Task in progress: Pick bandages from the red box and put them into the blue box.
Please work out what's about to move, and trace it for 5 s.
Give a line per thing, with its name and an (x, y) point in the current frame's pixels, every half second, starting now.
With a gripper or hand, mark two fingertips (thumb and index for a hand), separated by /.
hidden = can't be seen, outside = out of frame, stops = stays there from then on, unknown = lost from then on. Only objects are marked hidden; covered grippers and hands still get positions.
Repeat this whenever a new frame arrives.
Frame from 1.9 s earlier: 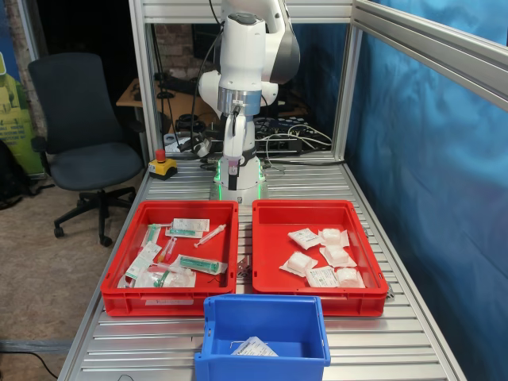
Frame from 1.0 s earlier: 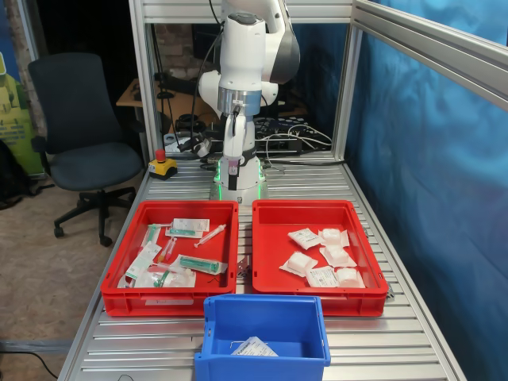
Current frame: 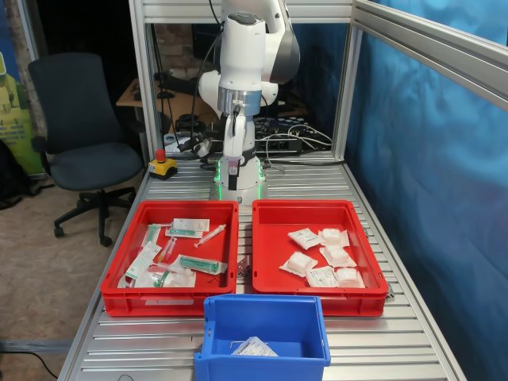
robot gripper: (233, 190)/(234, 174) (233, 190)/(234, 174) (233, 190)/(234, 174) (233, 190)/(234, 174) (237, 192)/(238, 176) (255, 207)/(256, 190) (281, 231)/(279, 212) (297, 252)/(293, 232) (309, 272)/(304, 251) (313, 284)/(309, 263) (323, 287)/(318, 266)
hand on the right: outside outside outside outside (16, 113)/(34, 115) (42, 114)/(62, 118) (72, 114)/(89, 115) (108, 127)/(117, 130) (110, 133)/(118, 136) (105, 135)/(112, 138) (105, 137)/(111, 139)

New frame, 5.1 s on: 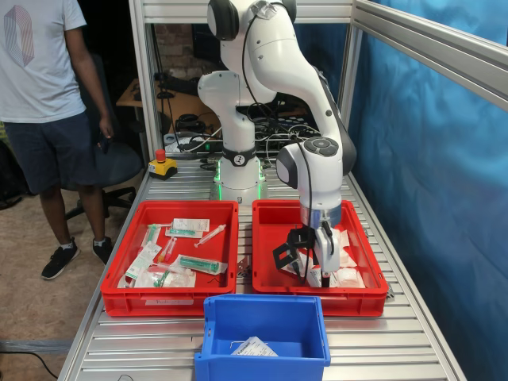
white wrapped bandage pack: (321, 277) (321, 277) (321, 277) (321, 277) (321, 277) (321, 277) (321, 277) (316, 276) (302, 273) (291, 242) (273, 217)
robot gripper: (325, 287)/(320, 266) (337, 285)/(330, 264) (337, 289)/(331, 268) (335, 291)/(329, 269) (330, 291)/(325, 270) (327, 292)/(322, 273) (325, 290)/(323, 277) (318, 285)/(318, 278) (303, 279)/(302, 274) (292, 249)/(292, 243) (273, 224)/(273, 218)
hand on the right: (105, 137)/(111, 139) (106, 137)/(113, 139) (106, 136)/(113, 137) (113, 123)/(102, 136) (113, 97)/(100, 107) (104, 78)/(84, 89) (97, 73)/(78, 79) (93, 67)/(74, 72) (92, 64)/(74, 69) (86, 59)/(67, 64) (75, 49)/(57, 58)

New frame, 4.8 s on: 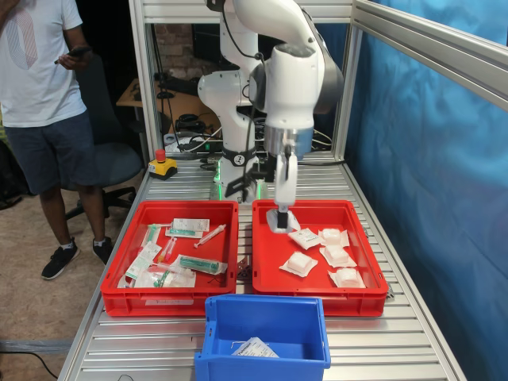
white wrapped bandage pack: (283, 221) (260, 210) (252, 239) (244, 269) (240, 316) (237, 342) stops
robot gripper: (283, 228)/(283, 222) (259, 217)/(260, 212) (251, 247)/(252, 241) (243, 277)/(244, 270) (239, 290)/(244, 277) (237, 293)/(247, 271) (237, 295)/(248, 269) (237, 288)/(248, 264) (237, 267)/(246, 247) (234, 243)/(242, 225) (231, 219)/(239, 204)
hand on the left: outside (47, 39)/(50, 50) (46, 40)/(49, 49) (46, 40)/(49, 47) (43, 41)/(48, 48) (43, 41)/(48, 49) (43, 41)/(48, 48) (61, 49)/(66, 58) (92, 62)/(98, 75) (102, 67)/(105, 79) (113, 72)/(112, 83)
hand on the right: (79, 56)/(60, 61) (68, 39)/(52, 54) (65, 38)/(50, 53) (62, 38)/(49, 53) (61, 37)/(47, 51) (60, 35)/(45, 49) (59, 32)/(43, 48) (70, 39)/(60, 56) (105, 63)/(105, 76) (144, 88)/(148, 96) (184, 113)/(192, 116)

